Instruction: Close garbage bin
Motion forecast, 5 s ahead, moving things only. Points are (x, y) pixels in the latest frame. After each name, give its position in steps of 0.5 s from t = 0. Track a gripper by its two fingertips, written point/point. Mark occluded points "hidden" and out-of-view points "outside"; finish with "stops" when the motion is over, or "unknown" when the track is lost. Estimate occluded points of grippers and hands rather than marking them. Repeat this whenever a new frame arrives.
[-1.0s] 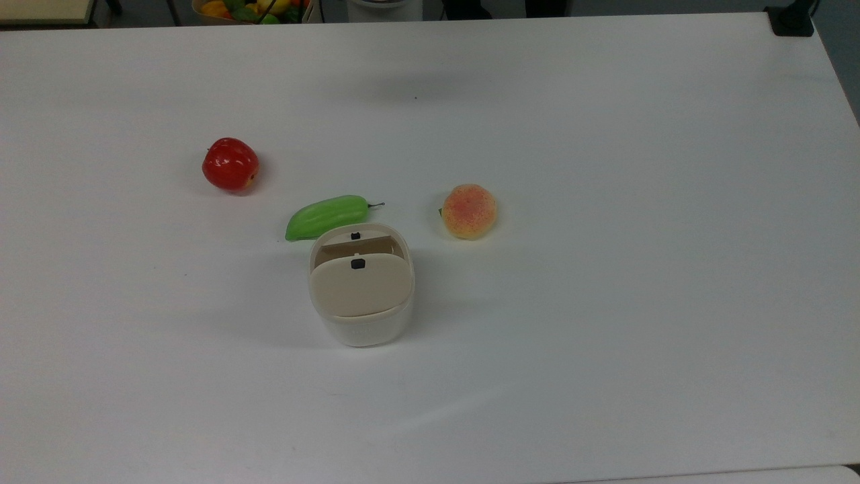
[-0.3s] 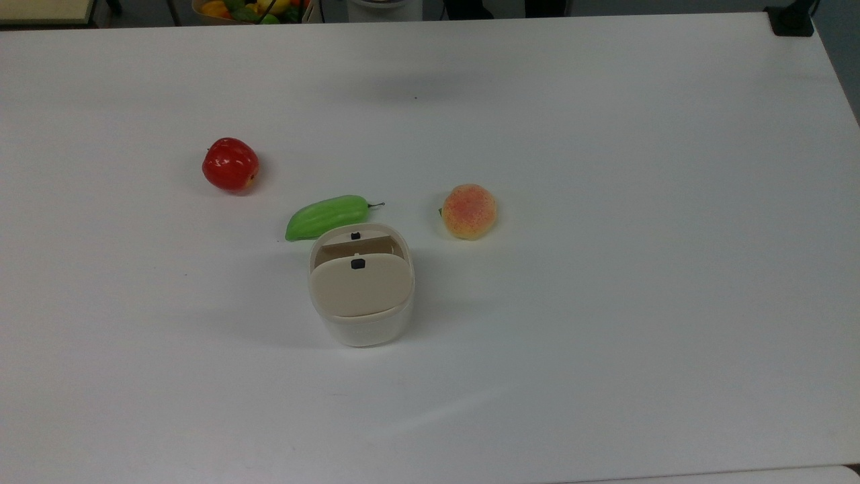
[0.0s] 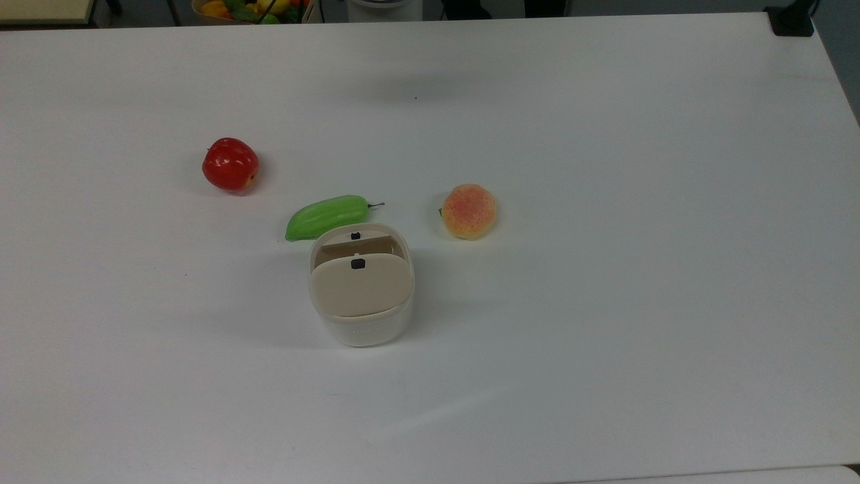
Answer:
beige garbage bin lid: (361, 285) (361, 285) (361, 285) (361, 285) (361, 285) (361, 285) (361, 285) (361, 285) (361, 283) (360, 272) (360, 268)
gripper: outside outside/(340, 3) (297, 7)/(317, 9) (305, 26)/(305, 26) (300, 106)/(301, 106) (302, 179)/(303, 179) (320, 254)/(321, 254) (358, 285)/(359, 285) (361, 281)/(362, 281) (364, 256)/(365, 256) (356, 243)/(356, 243)

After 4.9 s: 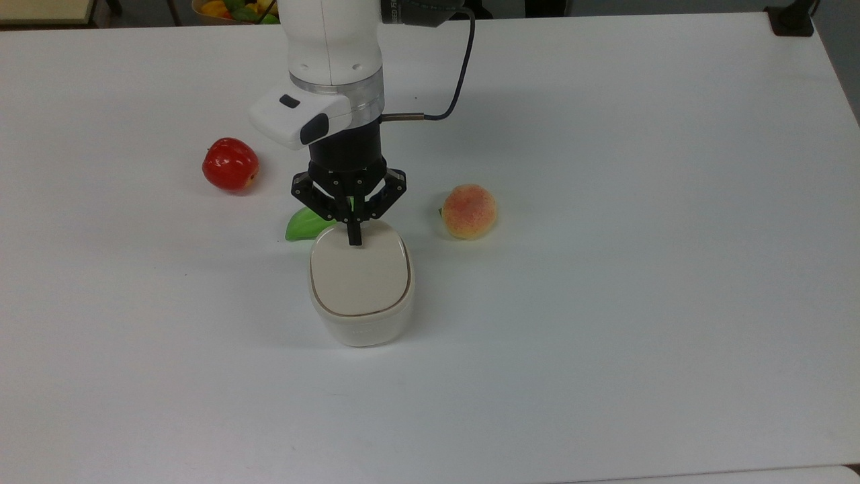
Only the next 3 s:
gripper: (356, 243)/(357, 243) (356, 248)/(357, 248) (356, 250)/(357, 250) (356, 249)/(357, 249) (353, 182)/(353, 182) (346, 81)/(347, 81) (332, 38)/(348, 38)

